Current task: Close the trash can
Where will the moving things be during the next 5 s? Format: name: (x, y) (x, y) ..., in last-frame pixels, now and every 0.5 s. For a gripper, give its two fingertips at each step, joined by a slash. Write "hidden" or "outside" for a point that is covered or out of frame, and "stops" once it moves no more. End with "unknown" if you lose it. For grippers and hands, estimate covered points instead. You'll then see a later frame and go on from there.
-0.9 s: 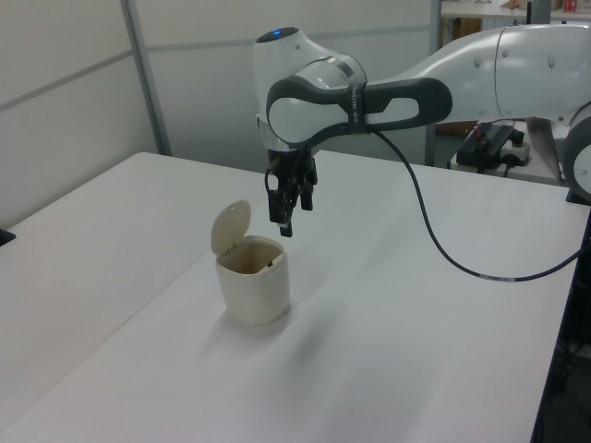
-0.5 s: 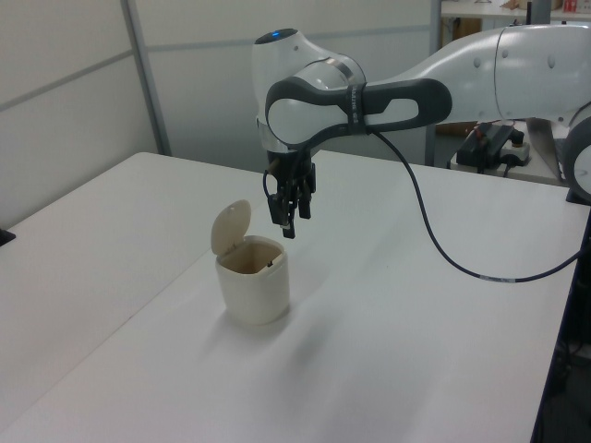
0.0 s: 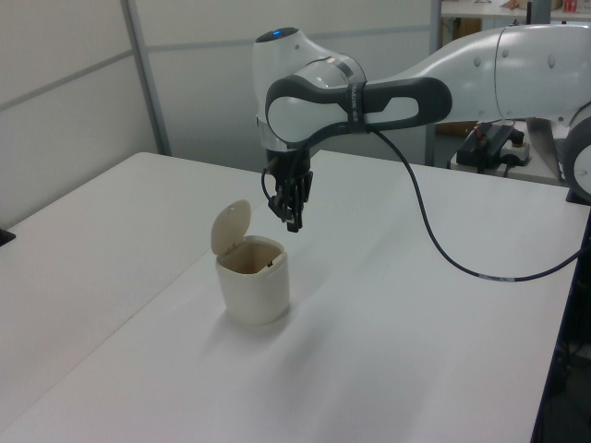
cream trash can lid: (231, 227) (231, 227) (231, 227) (243, 237) (250, 252) stops
gripper: (299, 227)/(295, 232) (235, 186)/(235, 186) (215, 193)/(214, 193) (239, 230)/(238, 230) (261, 256)/(261, 257) (262, 251)/(262, 251) (281, 210)/(277, 213) (291, 206)/(274, 222) (294, 210)/(271, 235) (297, 210)/(276, 235) (298, 197)/(277, 222)

